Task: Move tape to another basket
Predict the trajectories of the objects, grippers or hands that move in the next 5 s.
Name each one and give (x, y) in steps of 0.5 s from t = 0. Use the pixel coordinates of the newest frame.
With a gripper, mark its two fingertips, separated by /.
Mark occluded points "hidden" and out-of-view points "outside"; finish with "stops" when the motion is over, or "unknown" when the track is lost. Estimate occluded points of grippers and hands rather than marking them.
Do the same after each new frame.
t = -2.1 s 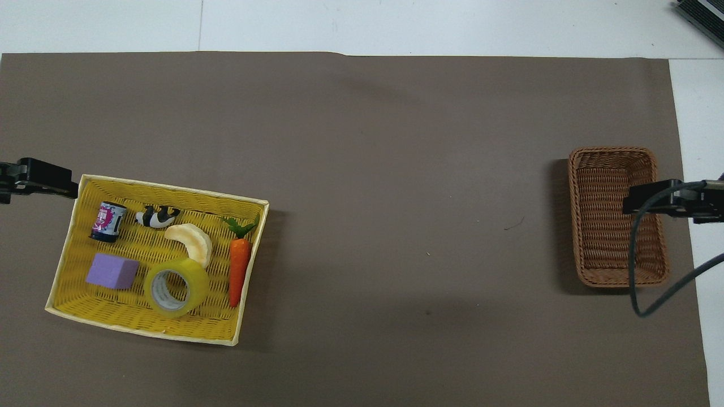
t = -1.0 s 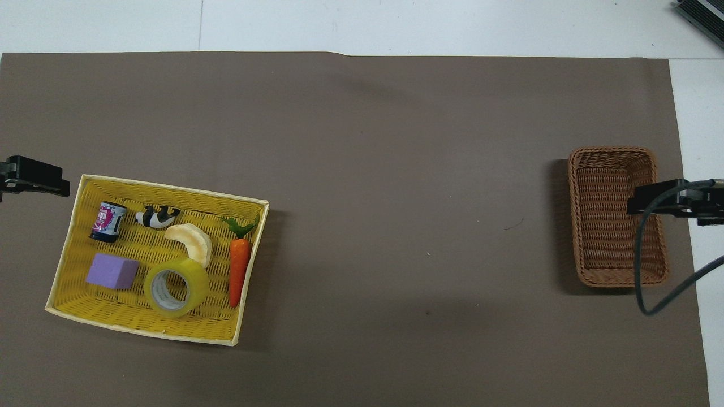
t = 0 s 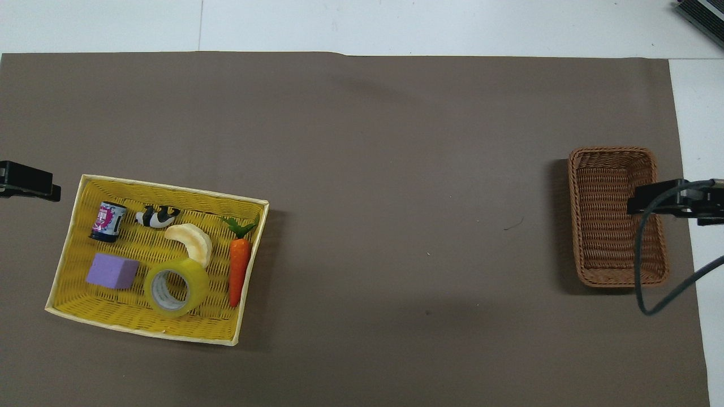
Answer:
yellow tape roll: (176, 286) (176, 286) (176, 286) (176, 286) (176, 286) (176, 286) (176, 286) (176, 286) (178, 286) (186, 284) (177, 271)
robot's left gripper: (52, 194)/outside (37, 199)/outside (24, 209)/outside (12, 215)/outside (10, 218)/outside (45, 235)/outside (114, 264)/(70, 257) (164, 279)/(124, 275) (177, 284)/(155, 281) (173, 284)/(162, 284) (157, 266)/(146, 267)

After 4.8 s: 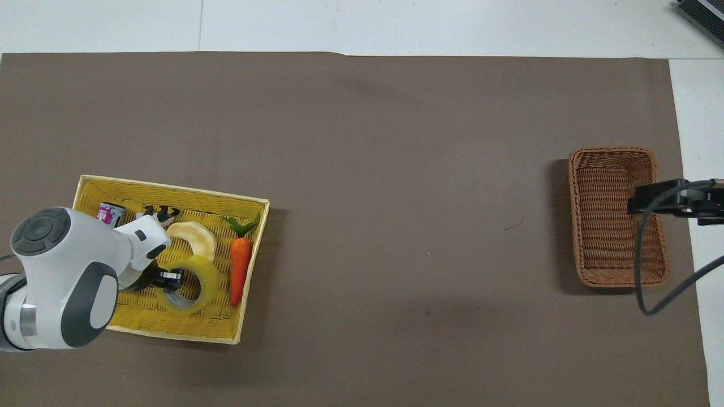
yellow tape roll: (187, 284) (166, 256) (115, 218) (100, 216) (143, 209) (268, 216) (348, 216) (394, 209) (428, 205) (442, 204) (453, 196)
robot's left gripper: (167, 277)/(156, 278) (141, 251)/(128, 252) (97, 224)/(83, 225) (83, 223)/(69, 225) (156, 215)/(142, 218) (252, 225)/(238, 229) (336, 224)/(323, 228) (396, 218)/(385, 225) (416, 219)/(405, 228) (429, 220)/(418, 229) (438, 209)/(427, 219)
robot's right gripper: (696, 216)/(631, 206) (696, 216)/(631, 206) (696, 216)/(631, 206) (696, 216)/(631, 206) (696, 216)/(631, 206) (693, 212)/(628, 203) (596, 199)/(541, 197) (523, 197)/(477, 194) (502, 191)/(462, 195) (496, 198)/(459, 204) (500, 199)/(465, 202)

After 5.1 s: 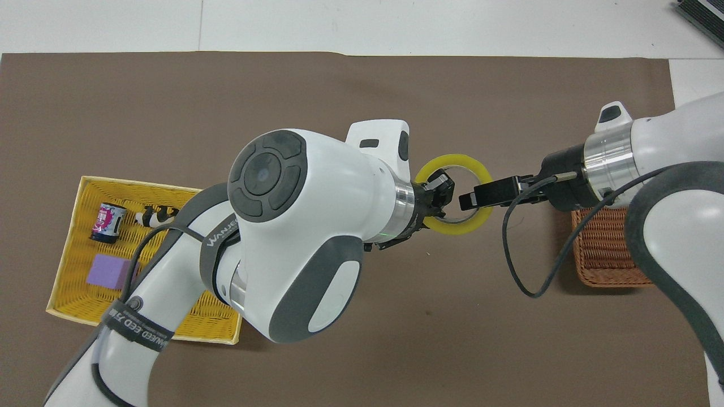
yellow tape roll: (455, 194) (460, 194) (488, 191) (565, 180) (609, 189) (625, 203) (620, 213) stops
robot's left gripper: (438, 209)/(427, 219) (442, 210)/(432, 219) (447, 180)/(408, 219) (396, 178)/(355, 222) (265, 120)/(234, 168) (179, 121)/(139, 153) (118, 134)/(67, 150) (83, 157)/(25, 164) (50, 187)/outside (38, 205)/outside (25, 188)/outside
robot's right gripper: (500, 199)/(465, 202) (480, 203)/(466, 203) (495, 193)/(492, 192) (582, 185)/(578, 184) (636, 195)/(633, 194) (623, 206)/(620, 205) (625, 216)/(623, 216) (630, 218)/(615, 215) (657, 200)/(628, 195) (669, 166)/(625, 161) (624, 170)/(575, 157)

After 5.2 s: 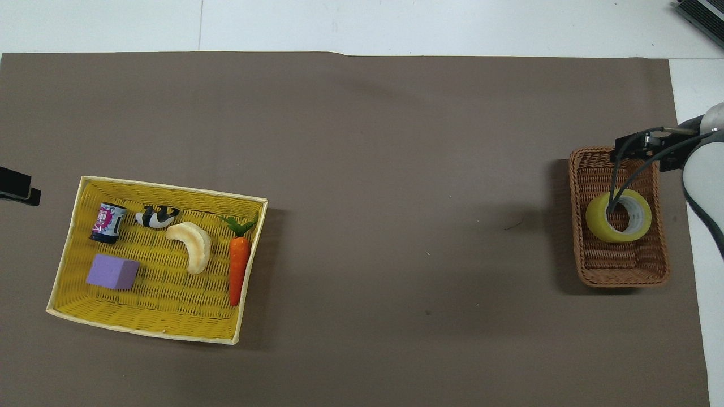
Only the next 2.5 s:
robot's left gripper: (23, 192)/outside (17, 199)/outside (20, 201)/outside (21, 207)/outside stops
robot's right gripper: (625, 174)/(573, 159) (701, 207)/(637, 189) (684, 223)/(621, 206) (713, 213)/(648, 205) (716, 216)/(651, 212) (716, 216)/(649, 214)

